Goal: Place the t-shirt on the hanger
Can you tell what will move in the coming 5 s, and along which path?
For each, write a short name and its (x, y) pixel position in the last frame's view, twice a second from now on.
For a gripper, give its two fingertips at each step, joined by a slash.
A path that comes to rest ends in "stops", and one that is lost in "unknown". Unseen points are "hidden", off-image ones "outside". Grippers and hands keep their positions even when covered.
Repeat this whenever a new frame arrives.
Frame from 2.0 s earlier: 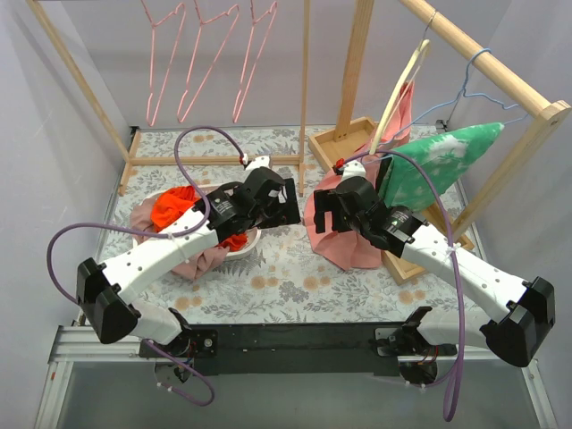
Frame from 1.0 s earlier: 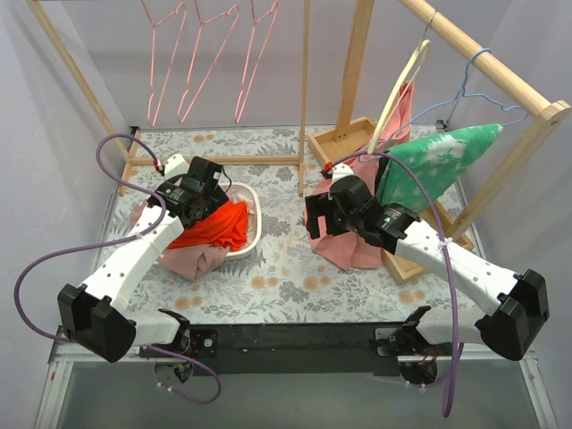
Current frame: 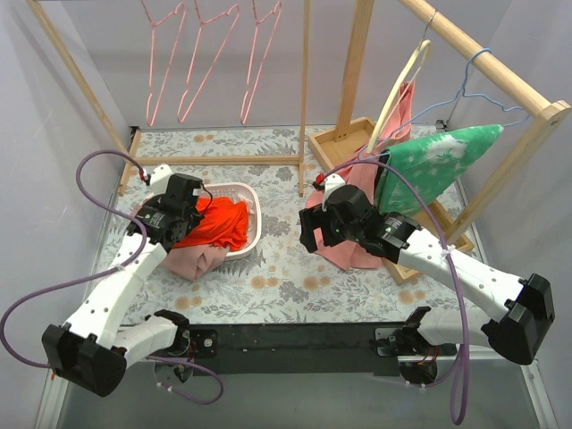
orange t-shirt: (201, 220) (212, 223) (211, 229) (210, 230) (203, 224) (242, 163) (256, 137) (266, 157) (254, 232) (253, 250) (253, 250)
robot's left gripper: (185, 218)/(187, 217) (235, 200)/(237, 200) (230, 260)/(232, 260) (213, 260)/(215, 259) (195, 234)/(197, 233) (177, 116)/(179, 115) (175, 31)/(177, 30) (189, 72)/(190, 71) (209, 222)/(214, 218) (180, 165)/(198, 153) (151, 82)/(172, 67)
robot's right gripper: (301, 239)/(328, 226) (293, 240)/(319, 228) (263, 249)/(287, 242) (243, 255)/(266, 246) (236, 224)/(236, 224) (263, 104)/(263, 104) (320, 64)/(320, 64) (301, 99)/(301, 99) (273, 225)/(280, 222) (263, 230)/(287, 218) (263, 235)/(286, 219)

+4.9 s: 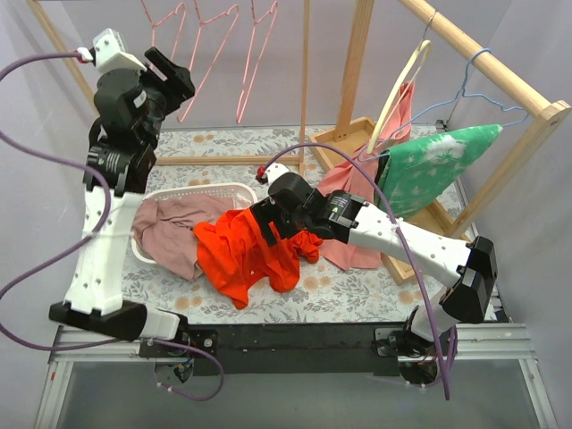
orange t-shirt: (253, 250) (253, 250) (253, 250) (253, 250) (253, 250) (253, 250) (253, 250) (253, 250) (251, 248) (256, 237) (256, 237)
pink wire hanger: (164, 52) (164, 52) (163, 52) (159, 48) (157, 41) (151, 57) (159, 158) (181, 202) (208, 223) (217, 233) (219, 233)
robot's left gripper: (160, 85)/(183, 69) (123, 68)/(145, 56) (145, 73)/(162, 67) (159, 78)/(164, 77) (161, 69)/(164, 68) (151, 82)/(154, 81) (157, 187)/(160, 186) (174, 229)/(177, 230) (191, 244)/(194, 245) (196, 257)/(198, 259) (193, 253)/(195, 255)
robot's right gripper: (263, 234)/(287, 218) (264, 244)/(285, 227) (266, 251)/(286, 232) (267, 252)/(287, 234) (267, 253)/(287, 235) (268, 254)/(287, 235) (277, 259)/(296, 243) (278, 285)/(293, 271) (280, 272)/(282, 271) (279, 202)/(279, 202) (284, 207)/(286, 206)

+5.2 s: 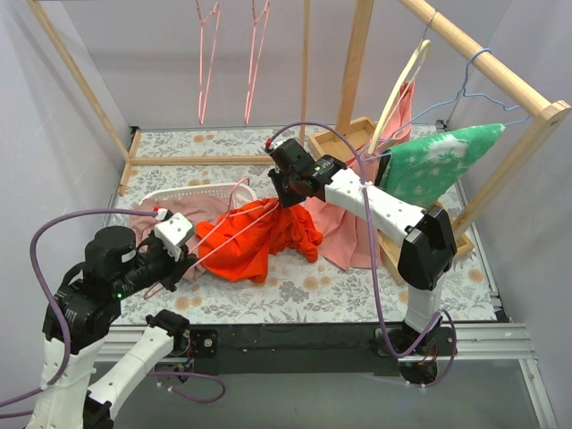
orange t-shirt: (256, 237) (256, 237) (259, 230) (265, 222) (269, 221) (271, 221) (271, 220) (268, 222) (267, 222) (268, 216) (269, 212)
pink wire hanger: (219, 233) (222, 241) (228, 228) (240, 211) (251, 206) (254, 206) (252, 205) (246, 202) (244, 202) stops
robot's left gripper: (196, 256)/(198, 258) (201, 260)/(203, 262) (207, 256)/(209, 258) (216, 227)/(218, 229) (239, 228)/(241, 230) (243, 228)/(245, 229) (243, 229)/(244, 231) (239, 230)/(241, 231) (239, 230)/(241, 231) (237, 229)/(239, 230) (240, 225)/(242, 226)
robot's right gripper: (282, 203)/(286, 201) (286, 202)/(286, 202) (272, 187)/(272, 187) (245, 167)/(245, 167) (258, 179)/(270, 175) (259, 177)/(278, 171) (254, 169)/(275, 161) (268, 158)/(288, 151) (280, 191)/(297, 183) (273, 157)/(273, 157) (258, 166)/(258, 166)

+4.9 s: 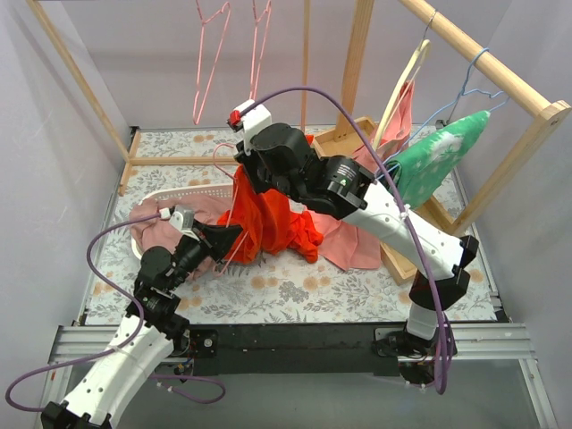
orange t-shirt: (269, 210) (270, 220) (271, 222) (273, 223) (273, 223) (272, 225) (272, 226) (273, 224) (273, 223) stops
pink wire hanger: (241, 198) (249, 200) (259, 203) (261, 205) (262, 204) (270, 206) (276, 211) (282, 207) (284, 203) (284, 203) (284, 195)
robot's left gripper: (239, 225)/(241, 226) (247, 225)/(248, 226) (259, 229)/(261, 230) (260, 230)/(262, 231) (261, 229)/(263, 230) (264, 235)/(266, 236) (253, 217)/(269, 217) (254, 249)/(267, 244) (270, 257)/(281, 253) (274, 252)/(279, 249) (267, 250)/(268, 250)
robot's right gripper: (247, 166)/(247, 166) (266, 178)/(266, 178) (265, 178)/(267, 177) (261, 193)/(270, 187) (260, 188)/(269, 181) (263, 185)/(267, 182) (273, 192)/(273, 192) (280, 179)/(281, 179) (282, 178)/(283, 178) (283, 177)/(284, 176) (285, 172)/(285, 171)

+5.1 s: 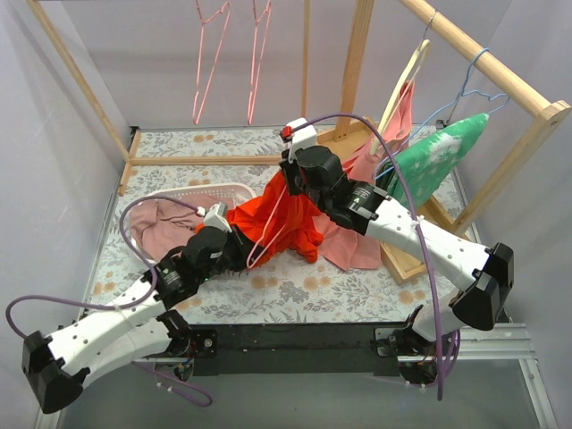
orange t-shirt: (277, 219) (277, 215) (279, 209) (269, 208) (269, 211) (268, 214) (267, 220) (265, 225) (263, 221) (263, 215) (251, 205)
pink wire hanger: (284, 194) (284, 177) (285, 172) (273, 163) (269, 160) (266, 160) (262, 163) (258, 163) (254, 161) (248, 162) (227, 150)
robot's left gripper: (264, 250)/(266, 249) (245, 244)/(247, 244) (237, 233)/(238, 232) (269, 181)/(271, 180) (246, 166)/(247, 165) (244, 181)/(260, 176) (234, 211)/(252, 209) (240, 224)/(251, 223) (249, 215)/(253, 215) (241, 207)/(244, 207) (219, 215)/(223, 216)
robot's right gripper: (286, 168)/(286, 168) (290, 150)/(290, 150) (293, 141)/(293, 141) (267, 136)/(267, 136) (270, 129)/(270, 129) (261, 134)/(261, 134) (261, 137)/(261, 137) (258, 136)/(259, 136) (260, 139)/(260, 139) (241, 154)/(265, 137) (274, 137)/(295, 129)

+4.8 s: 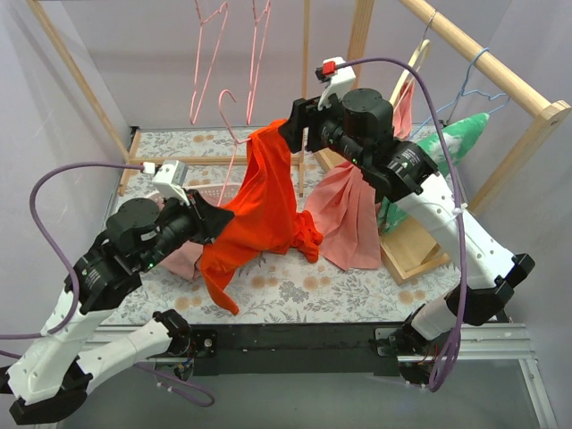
orange t-shirt: (261, 211) (240, 198) (219, 184) (199, 172) (190, 172) (177, 192) (162, 208) (167, 201) (191, 191) (223, 169) (196, 138)
pink wire hanger: (242, 161) (211, 137) (181, 114) (152, 92) (135, 96) (114, 124) (87, 150) (100, 141) (150, 123) (187, 103) (134, 66)
robot's left gripper: (230, 211)/(233, 211) (203, 208)/(206, 209) (173, 184)/(176, 185) (143, 171)/(147, 172) (128, 178)/(131, 180) (102, 187)/(105, 188) (105, 210)/(109, 209) (136, 192)/(140, 190) (149, 169)/(154, 168) (190, 150)/(195, 150) (139, 115)/(143, 113)
robot's right gripper: (278, 129)/(302, 121) (263, 151)/(277, 145) (279, 123)/(282, 122) (266, 198)/(286, 187) (236, 210)/(257, 196) (216, 215)/(216, 215) (209, 197)/(209, 197) (200, 178)/(200, 178) (224, 147)/(224, 147) (240, 147)/(240, 147) (239, 132)/(239, 132)

